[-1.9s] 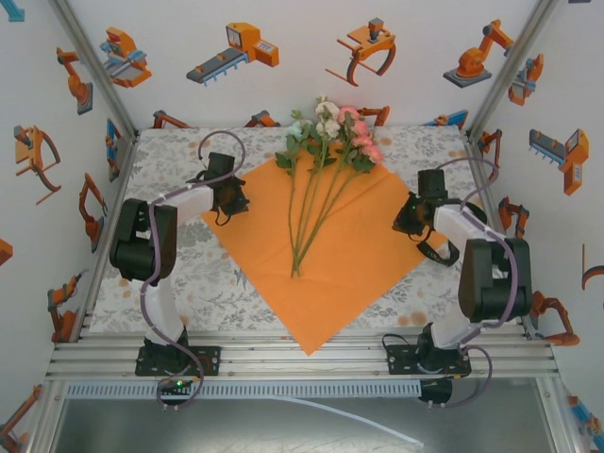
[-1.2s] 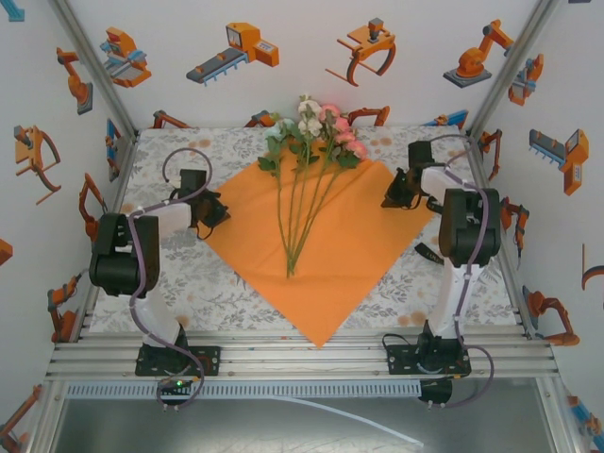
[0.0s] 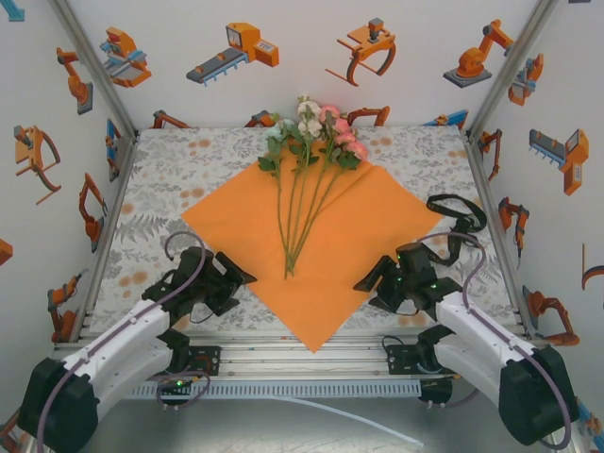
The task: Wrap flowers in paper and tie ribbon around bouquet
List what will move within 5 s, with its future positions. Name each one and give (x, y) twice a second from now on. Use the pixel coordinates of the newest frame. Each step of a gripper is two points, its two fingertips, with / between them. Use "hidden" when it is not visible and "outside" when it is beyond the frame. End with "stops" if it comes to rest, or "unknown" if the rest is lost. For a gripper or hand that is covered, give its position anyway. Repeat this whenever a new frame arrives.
orange wrapping paper: (312, 232) (312, 231) (312, 230) (312, 225) (312, 223) (313, 220) (313, 218) (314, 218) (312, 218) (309, 219) (310, 229)
bunch of artificial flowers: (309, 168) (309, 168) (309, 168) (309, 168) (309, 168) (309, 168) (309, 168) (309, 168) (309, 170) (306, 173) (306, 180)
robot's left gripper: (226, 288)/(240, 269) (243, 282)/(256, 265) (246, 278)/(257, 265) (252, 270)/(262, 260) (273, 256)/(291, 270) (285, 262)/(300, 280) (297, 255)/(298, 256) (297, 244)/(300, 246) (285, 252)/(297, 260) (276, 267)/(276, 267) (269, 268)/(278, 272)
robot's right gripper: (366, 277)/(378, 289) (361, 268)/(370, 278) (355, 265)/(363, 276) (352, 257)/(361, 268) (354, 258)/(360, 265) (354, 249)/(361, 256) (345, 241)/(365, 223) (330, 252)/(339, 239) (340, 232)/(340, 232) (339, 241)/(339, 241) (342, 240)/(342, 240)

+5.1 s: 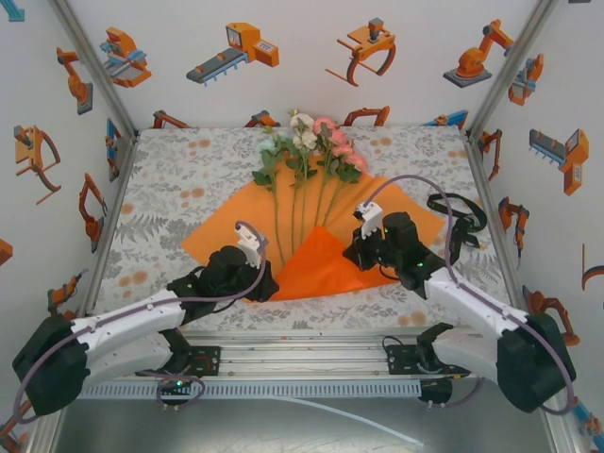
robot's left gripper: (267, 266)/(278, 271) (278, 270)/(288, 274) (283, 264)/(283, 264) (279, 257)/(279, 257) (270, 255)/(270, 255) (272, 251)/(272, 251) (261, 248)/(269, 249) (289, 266)/(294, 269) (294, 264)/(300, 265) (286, 264)/(295, 266) (266, 240)/(277, 239)
robot's right gripper: (343, 240)/(343, 240) (347, 242)/(352, 240) (346, 239)/(366, 235) (354, 257)/(375, 260) (357, 252)/(357, 252) (360, 242)/(360, 242) (364, 242)/(380, 245) (329, 264)/(338, 264) (331, 267)/(339, 267) (373, 267)/(381, 268) (342, 243)/(352, 243)

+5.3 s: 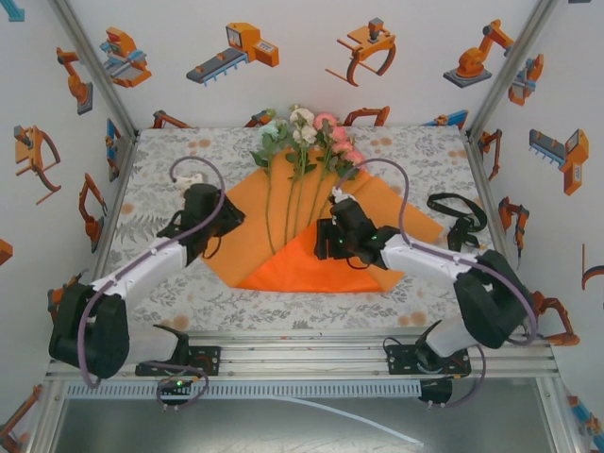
orange wrapping paper: (310, 226) (310, 226) (319, 225) (320, 225) (324, 223) (336, 221) (341, 221) (349, 220) stops
robot's left gripper: (222, 208)/(232, 202) (169, 233)/(181, 220) (202, 223)/(210, 212) (214, 238)/(222, 229) (224, 225)/(224, 225) (256, 198)/(256, 198) (267, 198)/(267, 198) (284, 186)/(284, 186) (297, 184)/(297, 184) (283, 174)/(298, 165) (263, 188)/(272, 184)
robot's right gripper: (317, 236)/(335, 235) (318, 234)/(335, 231) (317, 237)/(333, 234) (317, 238)/(334, 235) (296, 248)/(310, 244) (296, 256)/(311, 252) (312, 255)/(316, 254) (318, 254)/(333, 251) (306, 256)/(321, 255) (322, 257)/(322, 257) (319, 255)/(328, 257)

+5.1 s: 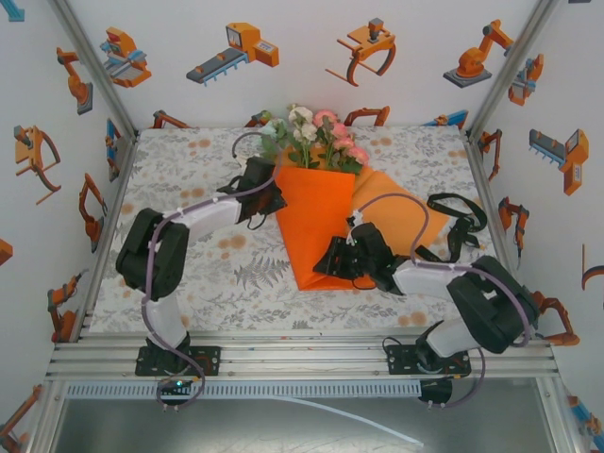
orange wrapping paper: (352, 220) (352, 221) (350, 220) (348, 220) (346, 220) (346, 220) (347, 221) (347, 221) (347, 221) (346, 220) (337, 218)
robot's left gripper: (273, 192)/(279, 189) (286, 196)/(291, 193) (270, 187)/(276, 183) (254, 159)/(260, 155) (262, 174)/(264, 173) (263, 181)/(265, 180) (246, 150)/(251, 148) (303, 202)/(308, 202) (327, 252)/(331, 252) stops
robot's right gripper: (320, 254)/(331, 257) (325, 238)/(337, 237) (302, 256)/(310, 255) (310, 257)/(318, 256) (301, 243)/(310, 243) (312, 257)/(320, 257) (319, 253)/(331, 254) (392, 218)/(418, 234) (397, 259)/(422, 279) (387, 259)/(403, 271) (388, 257)/(388, 257)

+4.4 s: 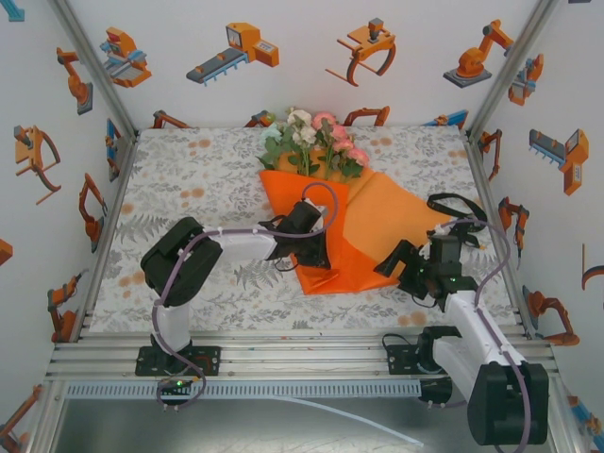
orange wrapping paper: (347, 221) (339, 218) (327, 214) (322, 216) (318, 215) (312, 214) (310, 214) (309, 214) (307, 214) stops
robot's left gripper: (328, 252)/(331, 252) (328, 251)/(331, 251) (328, 250)/(331, 250) (313, 241)/(316, 240) (300, 237)/(304, 236) (310, 246)/(315, 244) (282, 235)/(290, 229) (286, 227)/(296, 214) (289, 227)/(289, 227) (279, 231)/(279, 231) (277, 234)/(277, 234)
robot's right gripper: (386, 257)/(406, 272) (390, 259)/(390, 260) (363, 242)/(363, 242) (352, 244)/(352, 244) (336, 239)/(336, 239) (317, 240)/(317, 240) (309, 248)/(310, 248) (306, 251)/(308, 251) (308, 244)/(318, 240) (328, 237)/(338, 236) (330, 235)/(343, 234)

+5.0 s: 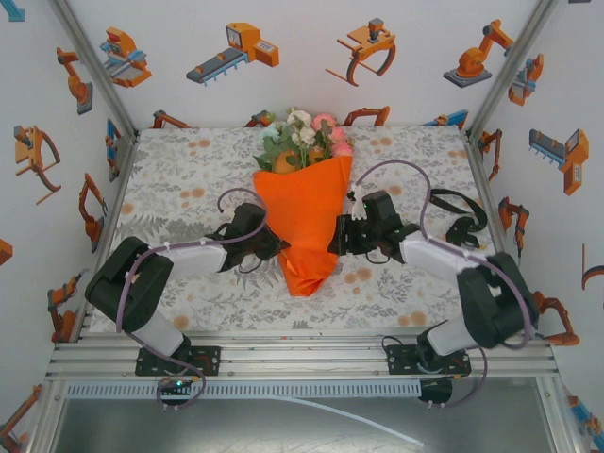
robot's left gripper: (277, 234)/(277, 234) (278, 235)/(278, 235) (278, 234)/(278, 234) (273, 237)/(275, 235) (248, 213)/(258, 206) (266, 216)/(274, 212) (293, 234)/(298, 232) (285, 239)/(290, 237) (281, 239)/(285, 237) (279, 238)/(287, 234) (258, 219)/(270, 213)
robot's right gripper: (330, 234)/(343, 234) (317, 261)/(321, 261) (316, 256)/(319, 255) (315, 264)/(318, 263) (313, 263)/(317, 262) (311, 265)/(314, 264) (312, 261)/(316, 260) (332, 235)/(335, 235) (349, 205)/(353, 206) (366, 176)/(370, 178) (359, 197)/(367, 200)

